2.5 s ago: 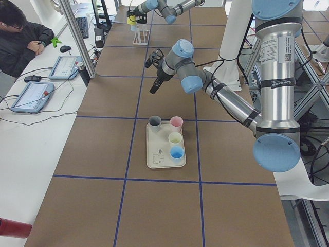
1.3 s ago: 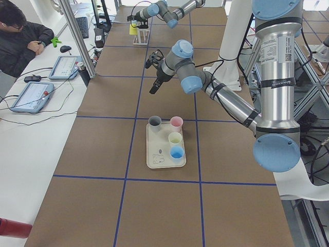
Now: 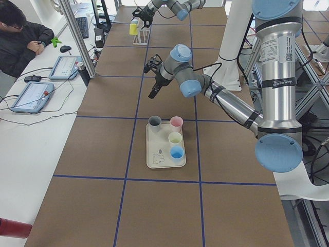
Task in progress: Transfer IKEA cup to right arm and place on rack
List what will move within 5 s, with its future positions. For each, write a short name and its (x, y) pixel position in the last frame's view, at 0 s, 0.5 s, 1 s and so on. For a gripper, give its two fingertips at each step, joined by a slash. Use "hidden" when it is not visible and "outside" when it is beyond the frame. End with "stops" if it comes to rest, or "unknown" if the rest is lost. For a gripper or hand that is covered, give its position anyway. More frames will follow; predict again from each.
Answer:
grey cup: (155, 123) (155, 123) (155, 123) (155, 123) (155, 123) (155, 123) (155, 122) (155, 113) (156, 98) (157, 82) (159, 68)
robot's left gripper: (152, 104)/(159, 92) (151, 119)/(158, 107) (148, 127)/(154, 115) (148, 128)/(153, 116) (149, 129)/(155, 118) (150, 129)/(154, 121) (153, 127)/(154, 124) (154, 125)/(154, 125) (153, 119)/(153, 118) (156, 97)/(156, 97) (159, 71)/(160, 71)
robot's right gripper: (148, 34)/(139, 25) (158, 42)/(150, 34) (163, 46)/(154, 39) (168, 49)/(159, 43) (173, 52)/(162, 47) (173, 52)/(163, 48) (173, 52)/(162, 47) (173, 52)/(162, 47) (173, 52)/(162, 48) (173, 57)/(162, 53) (173, 64)/(162, 61)

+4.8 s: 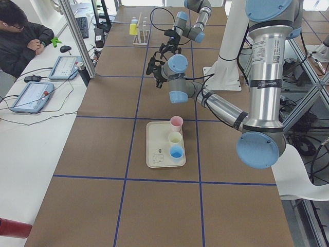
grey cup: (157, 74) (162, 59) (165, 54) (165, 54) (166, 55) (166, 55) (166, 55) (161, 53) (154, 50) (147, 44) (140, 29)
robot's left gripper: (158, 81)/(158, 81) (164, 62)/(164, 61) (166, 58)/(166, 58) (167, 61)/(167, 61) (167, 62)/(167, 62) (168, 63)/(168, 62) (167, 65)/(169, 59) (162, 75)/(165, 62) (155, 92)/(160, 79) (153, 107)/(160, 94) (152, 115)/(160, 103)
robot's right gripper: (173, 62)/(162, 59) (175, 64)/(163, 61) (177, 63)/(165, 60) (177, 62)/(165, 60) (177, 62)/(165, 60) (175, 62)/(166, 61) (175, 62)/(167, 61) (173, 62)/(164, 61) (160, 59)/(153, 56) (151, 46)/(144, 42) (140, 24)/(133, 19)

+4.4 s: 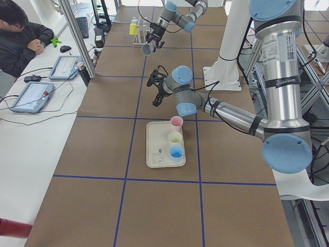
grey cup: (149, 48) (142, 33) (135, 18) (129, 6) (129, 6) (129, 7) (130, 8) (132, 11) stops
robot's left gripper: (154, 103)/(160, 91) (152, 114)/(160, 102) (152, 116)/(160, 104) stops
robot's right gripper: (153, 51)/(147, 47) (143, 30)/(136, 25) (136, 8)/(129, 5) (132, 4)/(125, 3) (130, 4)/(124, 4) (131, 4)/(125, 5) (132, 6)/(126, 7) (133, 8)/(127, 9) (134, 8)/(128, 9) stops

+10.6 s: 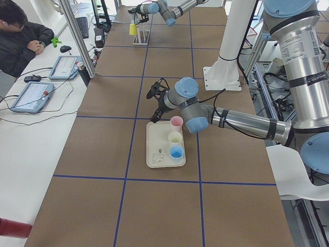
robot's left gripper: (152, 119)/(160, 106) (152, 119)/(160, 106) (152, 119)/(160, 106) (152, 119)/(160, 106) (152, 120)/(160, 107) (152, 125)/(159, 112) (160, 141)/(167, 127) (164, 155)/(171, 141) (171, 158)/(176, 146) (173, 157)/(176, 151) (174, 157)/(176, 154)
robot's right gripper: (135, 10)/(129, 12) (136, 9)/(129, 12) (135, 9)/(128, 11) (136, 11)/(128, 11) (143, 20)/(134, 15) (153, 29)/(144, 22) (162, 38)/(153, 33) (171, 44)/(160, 41) (174, 44)/(163, 42) stops

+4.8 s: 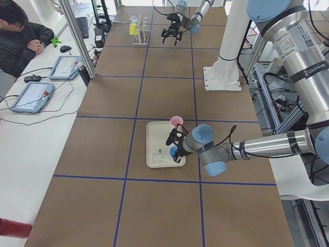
blue cup: (176, 153) (177, 149) (177, 146) (177, 146) (177, 145) (177, 145) (177, 144) (175, 140) (173, 136) (171, 131) (169, 103)
robot's left gripper: (174, 157)/(176, 153) (173, 157)/(175, 152) (172, 156)/(175, 150) (172, 153)/(175, 147) (172, 152)/(175, 146) (171, 152)/(174, 147) (172, 151)/(174, 147) (173, 149)/(175, 147) (173, 146)/(173, 146) (168, 132)/(168, 132) (166, 99)/(167, 99)
robot's right gripper: (175, 45)/(164, 43) (175, 45)/(164, 43) (175, 45)/(164, 43) (175, 45)/(164, 43) (175, 45)/(164, 43) (175, 45)/(164, 44) (175, 46)/(164, 44) (175, 46)/(164, 44) (175, 48)/(164, 46) (178, 51)/(166, 49) (180, 54)/(169, 53)

